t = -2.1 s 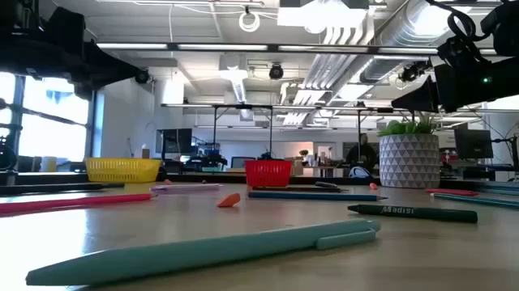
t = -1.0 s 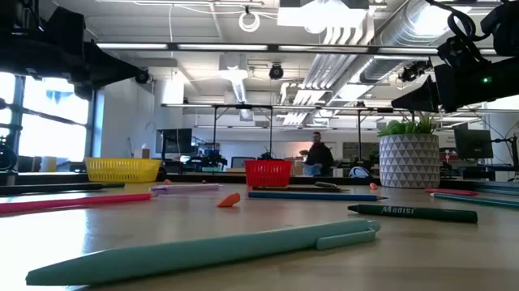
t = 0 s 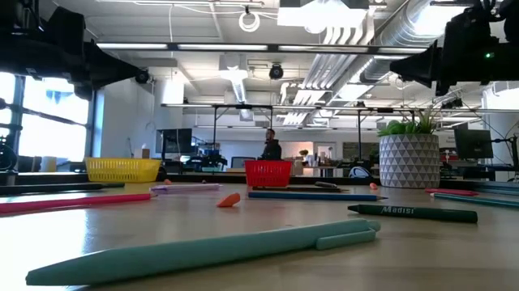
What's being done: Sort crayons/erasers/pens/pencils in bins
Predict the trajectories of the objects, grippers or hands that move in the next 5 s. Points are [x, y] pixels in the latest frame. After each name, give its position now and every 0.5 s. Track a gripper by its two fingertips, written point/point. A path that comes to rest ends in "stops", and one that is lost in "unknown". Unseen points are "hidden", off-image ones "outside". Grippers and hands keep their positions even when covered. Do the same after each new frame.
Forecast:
dark gray crayon: [326, 185] [326, 185] [326, 185] [326, 185] [326, 185] [326, 185] [326, 185] [326, 185] [328, 185] [339, 184] [311, 170]
robot's right gripper: [388, 66]/[388, 68] [363, 78]/[363, 78] [330, 104]/[330, 104] [321, 119]/[321, 119] [319, 140]/[319, 140] [313, 144]/[313, 144] [333, 160]/[334, 160] [321, 177]/[331, 178] [330, 190]/[335, 189] [335, 185]/[336, 185] [324, 157]/[325, 157]

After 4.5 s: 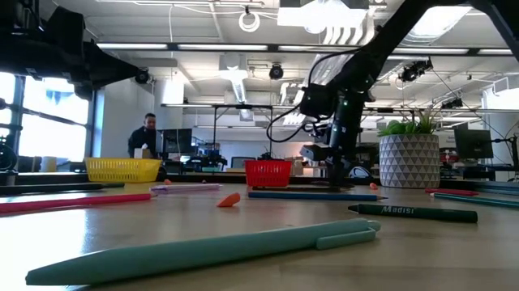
dark gray crayon: [339, 184] [311, 170] [284, 156] [262, 151] [260, 159] hidden hidden hidden hidden hidden hidden
robot's left gripper: [139, 72]/[139, 71] [139, 72]/[139, 71] [139, 72]/[139, 71] [139, 72]/[139, 71] [139, 72]/[139, 71] [139, 72]/[139, 71] [139, 72]/[139, 71] [139, 72]/[139, 71] [139, 71]/[139, 70] [142, 79]/[142, 79] [143, 97]/[143, 97]
robot's right gripper: [335, 185]/[336, 185] [324, 157]/[325, 157] [273, 133]/[275, 134] [261, 154]/[262, 154] [264, 164]/[266, 164] [264, 164]/[270, 166] [247, 131]/[247, 131] [252, 107]/[252, 107] [285, 102]/[285, 102] [279, 100]/[279, 100] [277, 93]/[277, 93]

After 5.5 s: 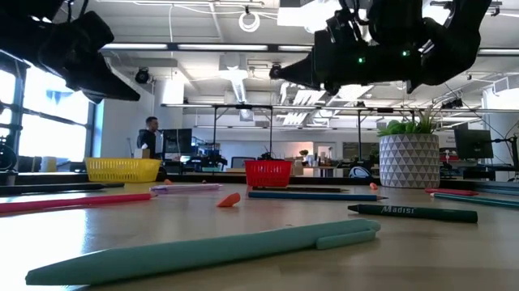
dark green crayon: [106, 186] [106, 186] [106, 186] [106, 186] [106, 186] [106, 186] [107, 184] [121, 171] [132, 156] [156, 131] [162, 120]
robot's left gripper: [140, 99]/[140, 99] [136, 124]/[136, 124] [123, 161]/[123, 161] [94, 174]/[98, 172] [104, 174]/[109, 173] [105, 189]/[110, 188] [108, 187]/[109, 187] [128, 175]/[129, 174] [144, 156]/[144, 156] [163, 131]/[164, 131] [169, 119]/[169, 119]
robot's right gripper: [278, 73]/[278, 73] [281, 69]/[281, 69] [280, 75]/[280, 75] [281, 82]/[281, 82] [281, 82]/[281, 82] [281, 87]/[281, 87] [281, 81]/[281, 81] [281, 81]/[281, 81] [281, 82]/[281, 82] stops

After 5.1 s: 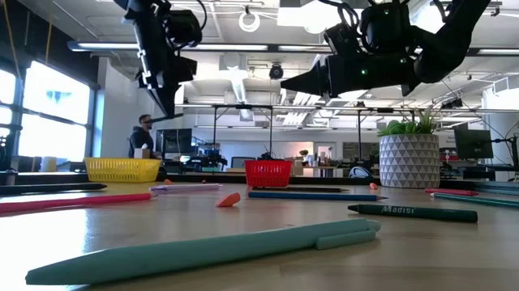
robot's left gripper: [170, 118]/[170, 118] [160, 134]/[161, 134] [153, 157]/[154, 157] [151, 157]/[153, 159] [173, 127]/[173, 127] [217, 54]/[217, 54] [223, 28]/[223, 28] [224, 26]/[224, 26] [246, 46]/[246, 46] [255, 50]/[255, 50] [242, 65]/[242, 65]
robot's right gripper: [281, 85]/[281, 85] [281, 85]/[281, 85] [281, 84]/[281, 84] [283, 87]/[283, 87] [285, 86]/[285, 86] [302, 77]/[302, 77] [309, 74]/[309, 74] [329, 71]/[329, 71] [347, 66]/[347, 66] [347, 75]/[347, 75] [344, 82]/[344, 82]

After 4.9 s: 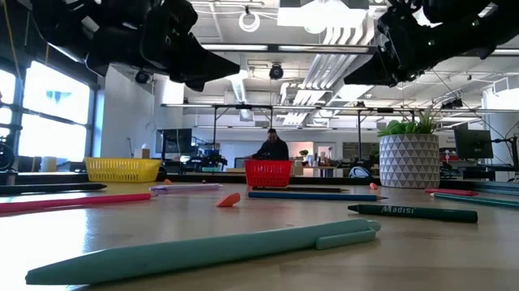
blue pencil: [316, 196] [316, 196] [316, 196] [316, 196] [316, 196] [316, 196] [316, 196] [318, 195] [336, 183] [391, 139] [438, 99]
robot's left gripper: [242, 68]/[242, 68] [243, 68]/[243, 68] [240, 77]/[240, 77] [242, 71]/[242, 71] [245, 57]/[245, 57] [239, 61]/[239, 61] [223, 72]/[223, 72] [224, 73]/[224, 73] [225, 70]/[225, 70] [225, 72]/[225, 72] [223, 67]/[223, 67]
robot's right gripper: [344, 82]/[344, 82] [348, 82]/[348, 82] [346, 78]/[346, 78] [332, 84]/[332, 84] [331, 120]/[331, 120] [347, 160]/[344, 161] [355, 198]/[352, 196] [369, 207]/[368, 206] [388, 199]/[388, 199] [425, 138]/[425, 139] outside

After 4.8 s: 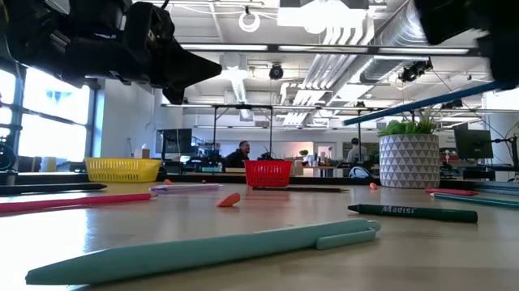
robot's left gripper: [224, 69]/[224, 69] [223, 66]/[223, 66] [222, 63]/[222, 63] [220, 63]/[220, 63] [214, 57]/[214, 57] [202, 51]/[202, 51] [177, 29]/[177, 29] [140, 10]/[140, 10] [197, 60]/[197, 60] [250, 146]/[252, 145] [240, 185]/[248, 185]
robot's right gripper: outside outside outside outside outside outside outside outside [441, 138]/[441, 138] [394, 102]/[394, 102] [448, 56]/[448, 56]

